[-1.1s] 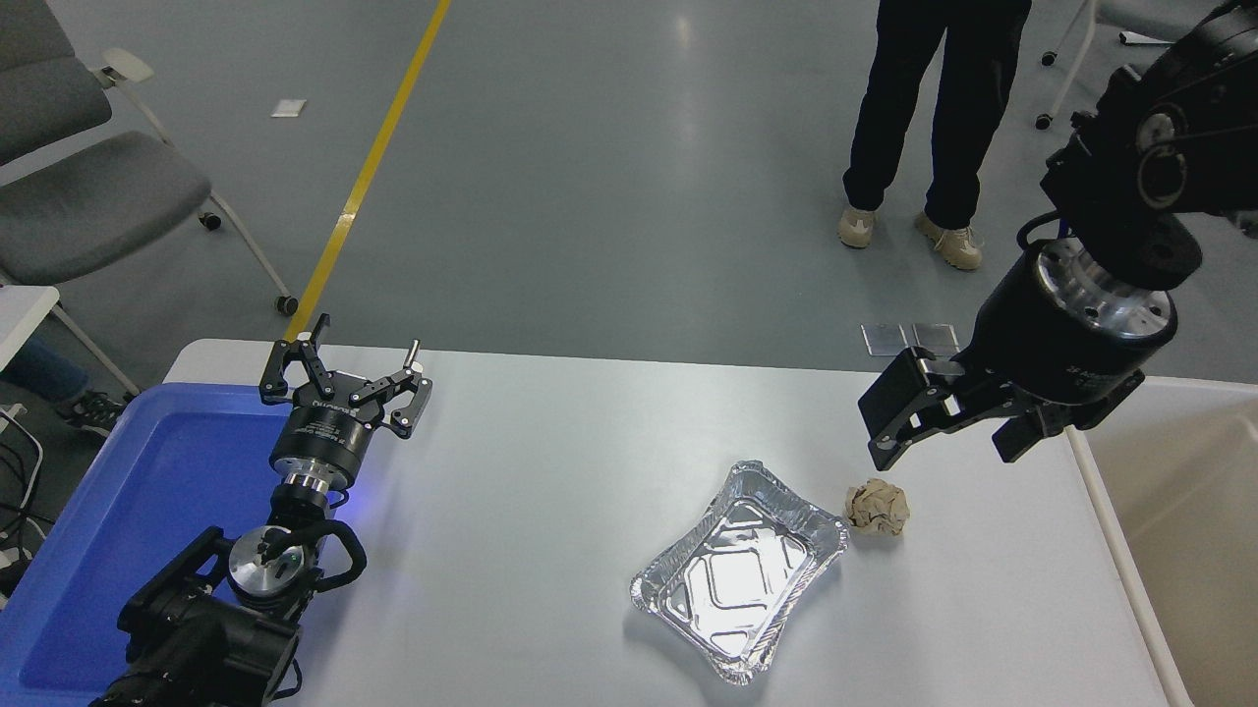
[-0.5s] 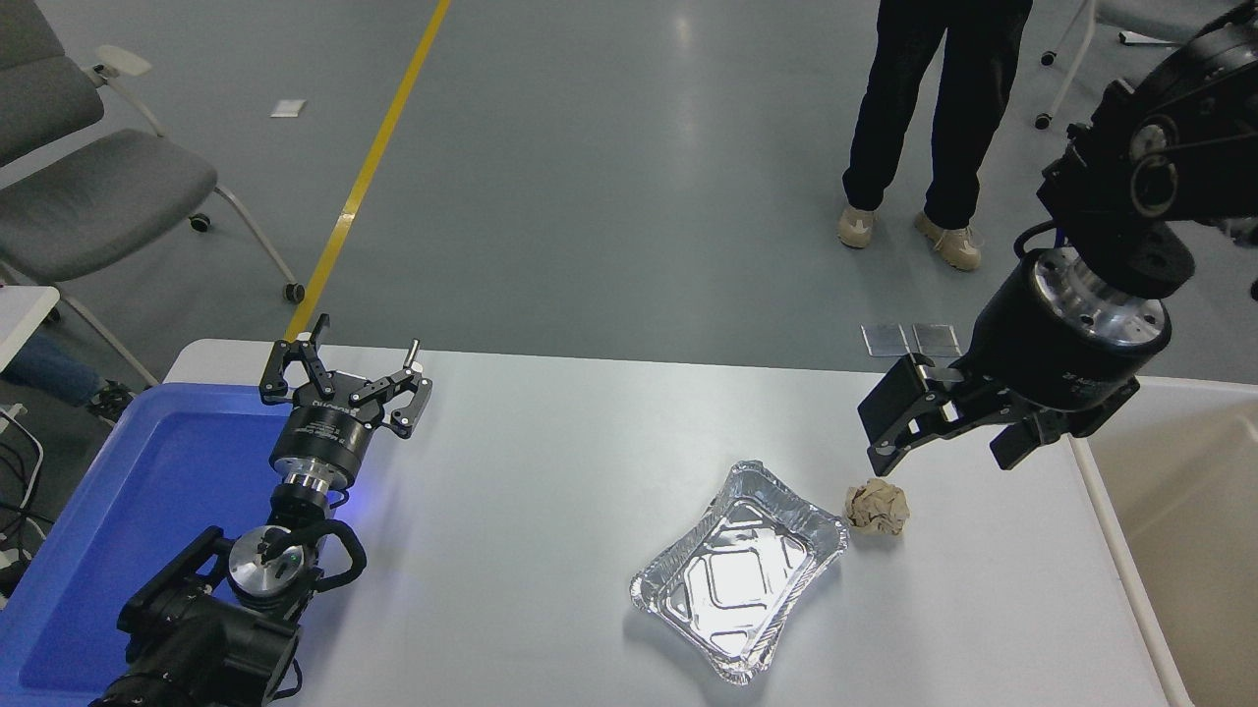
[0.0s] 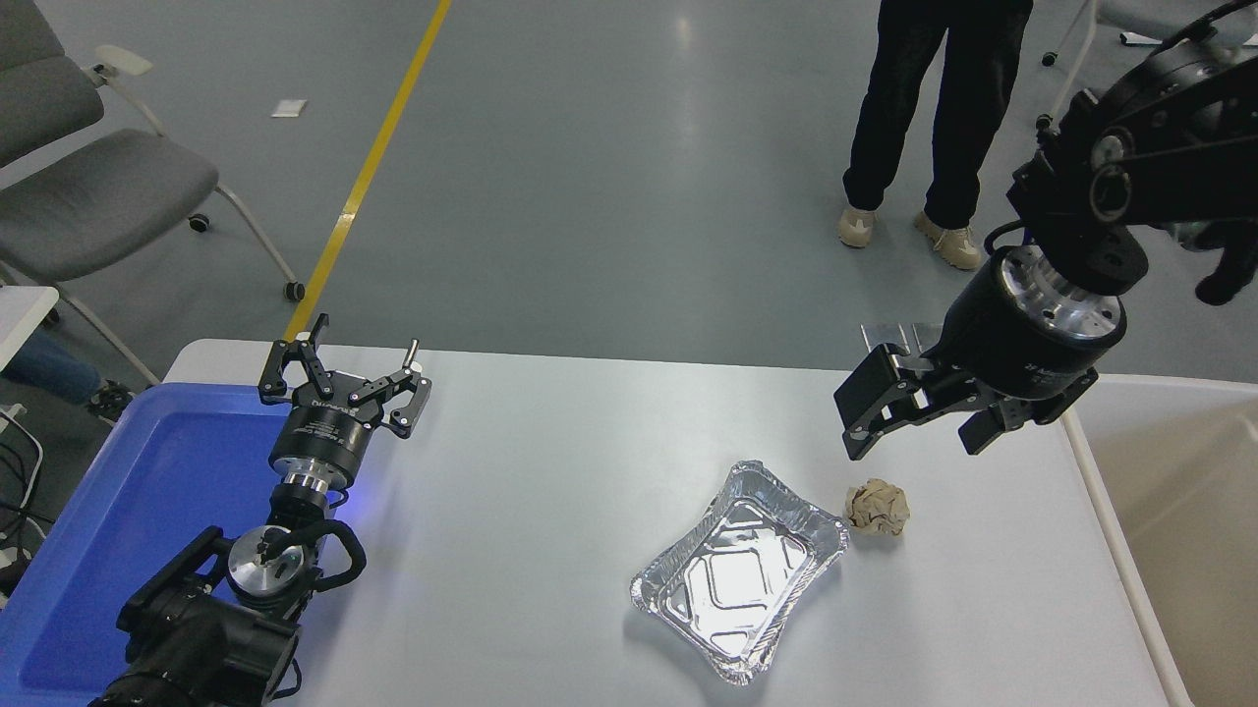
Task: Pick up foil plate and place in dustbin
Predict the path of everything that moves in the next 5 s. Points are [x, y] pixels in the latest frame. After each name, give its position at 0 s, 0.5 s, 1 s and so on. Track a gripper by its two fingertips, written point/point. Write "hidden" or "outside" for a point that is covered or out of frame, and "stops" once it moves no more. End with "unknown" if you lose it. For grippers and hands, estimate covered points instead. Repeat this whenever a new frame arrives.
silver foil tray: [739, 570] [739, 570] [739, 570] [739, 570] [739, 570] [739, 570] [739, 570] [739, 570] [757, 573] [825, 508] [973, 397]
robot's right gripper: [859, 444]/[966, 441] [822, 481]/[915, 491] [788, 503]/[866, 547] [766, 565]/[839, 617] [771, 567]/[840, 618] [769, 575]/[839, 621] [773, 582]/[819, 610] [799, 598]/[799, 598] [816, 590]/[816, 590] [883, 504]/[883, 504] [1030, 398]/[1030, 398]

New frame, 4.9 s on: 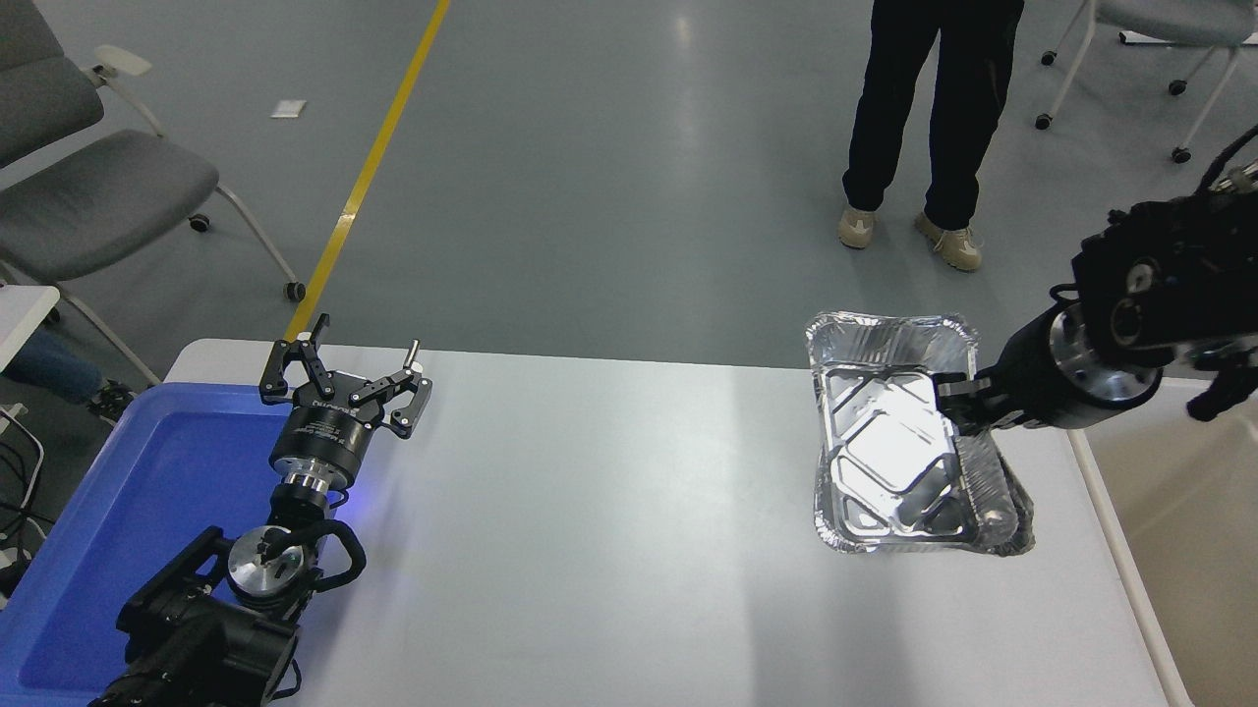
silver foil tray: [910, 434] [1164, 287] hidden hidden [1246, 406] [1223, 458] hidden hidden hidden hidden hidden
robot's right gripper: [974, 422]/[974, 422] outside outside outside outside outside outside outside/[1249, 409] [1115, 205]/[1142, 284] [981, 208]/[1060, 251] [921, 328]/[1023, 324]

